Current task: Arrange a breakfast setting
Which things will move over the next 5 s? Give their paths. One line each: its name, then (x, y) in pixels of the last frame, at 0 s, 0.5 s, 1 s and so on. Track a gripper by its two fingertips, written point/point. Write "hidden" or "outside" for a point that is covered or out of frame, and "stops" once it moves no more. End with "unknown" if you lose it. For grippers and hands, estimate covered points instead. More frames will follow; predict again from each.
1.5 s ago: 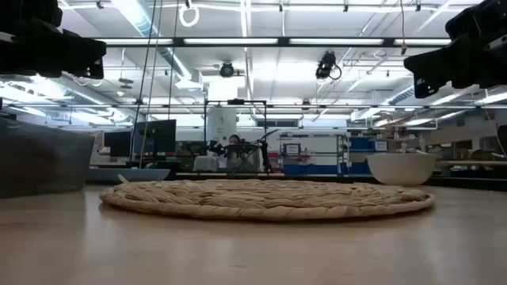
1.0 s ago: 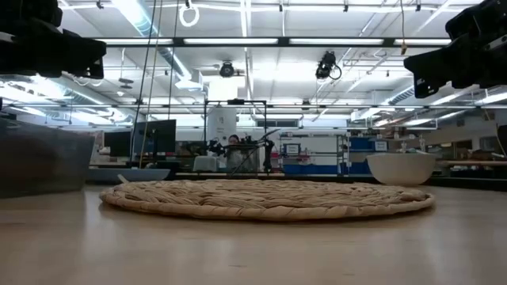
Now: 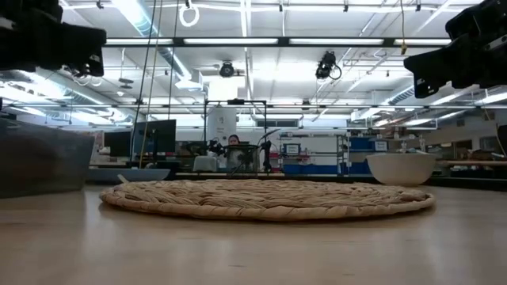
blue plate: (127, 175) (127, 175) (127, 175) (127, 175) (127, 175) (127, 175) (150, 148) (188, 104) (198, 127) (211, 148) (203, 136)
robot's left gripper: (107, 36)/(105, 35) (128, 32)/(127, 29) (160, 51)/(160, 49) (172, 102)/(176, 100) (146, 154)/(159, 153) (134, 176)/(145, 178) (141, 169)/(142, 169) (188, 79)/(188, 79) (173, 108)/(172, 108) (152, 148)/(148, 148) (147, 107)/(143, 107)
robot's right gripper: (402, 64)/(402, 64) (402, 64)/(402, 64) (390, 73)/(390, 73) (391, 54)/(391, 54) (396, 25)/(396, 25) (391, 37)/(391, 37) (391, 36)/(391, 37) (392, 32)/(392, 33) (394, 7)/(394, 7) (384, 10)/(384, 11) (381, 50)/(381, 50)

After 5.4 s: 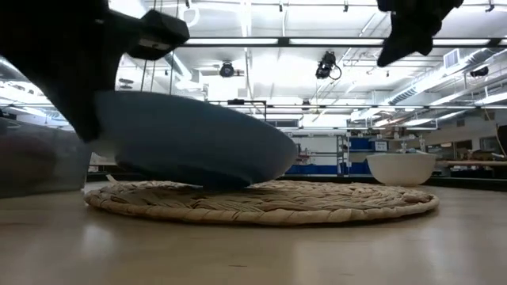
blue plate: (193, 140) (186, 168) (186, 168) (186, 168) (186, 168) (186, 168) (186, 168) (186, 168) (186, 168) (182, 167) (179, 167)
white bowl: (402, 169) (402, 169) (402, 169) (402, 169) (403, 169) (404, 150) (378, 108) (323, 68) (313, 87) (286, 125) (266, 150)
robot's left gripper: (107, 136)/(101, 137) (101, 115)/(60, 112) (216, 0)/outside outside outside outside outside outside outside outside outside
robot's right gripper: (377, 68)/(378, 69) (384, 111)/(390, 112) (385, 145)/(393, 143) (394, 157)/(396, 153) (413, 168)/(412, 163) (415, 172)/(414, 171) (401, 110)/(401, 110) (341, 69)/(341, 69) (348, 102)/(348, 102) (302, 144)/(302, 144) (296, 159)/(292, 157)

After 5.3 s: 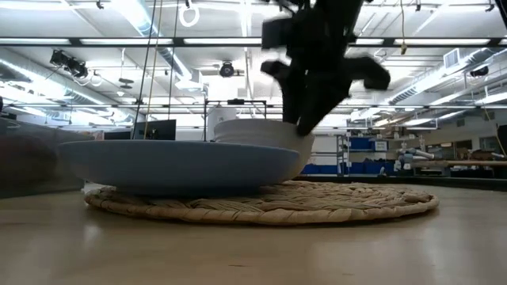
white bowl: (264, 150) (270, 149) (274, 149) (275, 151) stops
robot's right gripper: (300, 136)/(287, 132) (308, 146)/(291, 143) (314, 148)/(312, 148) (319, 152)/(311, 151) (372, 37)/(349, 43) outside outside outside outside outside outside

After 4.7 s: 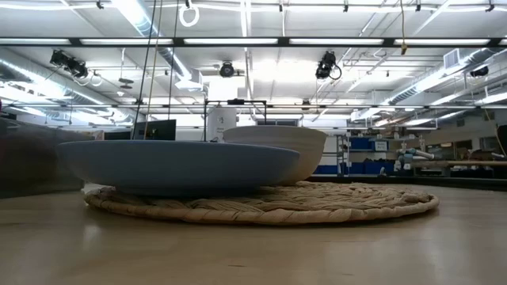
slice of bread: hidden hidden hidden (200, 4) (188, 54) (183, 112) hidden hidden hidden hidden hidden
robot's left gripper: outside outside outside outside outside outside outside outside outside (175, 20)/(185, 3) (171, 58)/(182, 47)
robot's right gripper: outside outside outside outside (219, 4)/(219, 3) (199, 101)/(199, 100) (215, 132)/(207, 120) (251, 71)/(225, 67) outside (341, 91)/(330, 95) (325, 143)/(319, 144)

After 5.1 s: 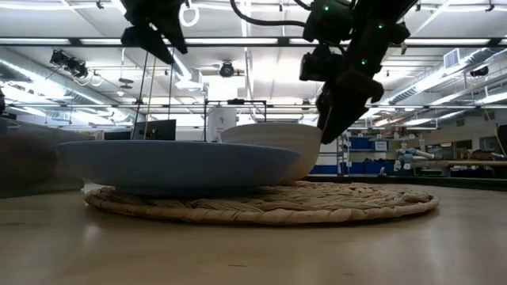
red apple: (22, 159) (22, 159) (22, 159) (22, 159) (22, 159) (22, 159) (22, 159) (22, 159) (17, 160) (14, 160) (59, 101)
robot's left gripper: (173, 64)/(184, 53) (173, 68)/(184, 53) (128, 92)/(145, 83) (39, 95)/(65, 95) outside/(36, 136) outside/(32, 146) (20, 136)/(51, 134) (23, 158)/(50, 158) (33, 161)/(44, 161) (34, 159)/(35, 159) (65, 75)/(66, 74)
robot's right gripper: (321, 143)/(315, 144) (322, 145)/(312, 144) (320, 83)/(317, 87) (313, 59)/(313, 68) (313, 55)/(313, 66) (311, 55)/(314, 67) (312, 53)/(314, 66) (312, 54)/(314, 66) (312, 54)/(314, 66) (314, 52)/(314, 63) (321, 21)/(322, 32)

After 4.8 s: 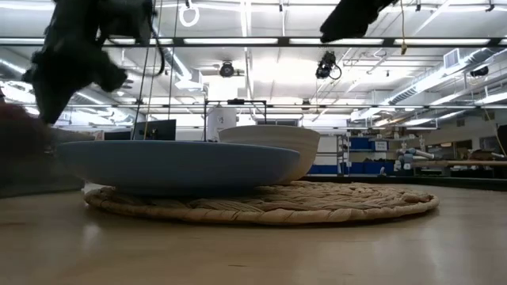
red apple: (17, 132) (122, 55) (196, 87) (198, 125) (195, 147) (192, 152) stops
robot's left gripper: (48, 122)/(49, 121) (139, 39)/(140, 38) (204, 67)/(206, 66) (212, 110)/(213, 110) (202, 129)/(204, 128) (198, 131)/(204, 129) (192, 119)/(205, 114) (195, 80)/(206, 68) (190, 10)/outside outside outside
robot's right gripper: (319, 33)/(320, 43) (321, 14)/(321, 25) outside/(338, 7) outside/(361, 6) outside/(361, 5) outside/(359, 6) outside/(345, 20) (295, 52)/(310, 70) (269, 108)/(282, 122) (267, 125)/(280, 138) (267, 129)/(272, 135)

